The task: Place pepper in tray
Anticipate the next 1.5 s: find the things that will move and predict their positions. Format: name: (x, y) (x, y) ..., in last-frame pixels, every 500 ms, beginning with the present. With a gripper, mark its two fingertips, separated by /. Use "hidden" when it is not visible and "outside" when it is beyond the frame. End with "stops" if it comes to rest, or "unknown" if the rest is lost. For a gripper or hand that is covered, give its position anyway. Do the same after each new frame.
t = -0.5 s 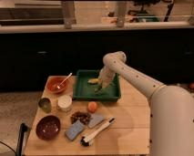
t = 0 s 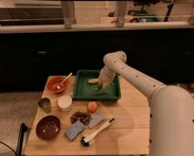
green chili pepper: (104, 86) (103, 84) (102, 88) (101, 90)
robot's right gripper: (102, 88)/(97, 83) (105, 90)/(94, 77) (105, 88)/(94, 75) (107, 86)/(97, 72)

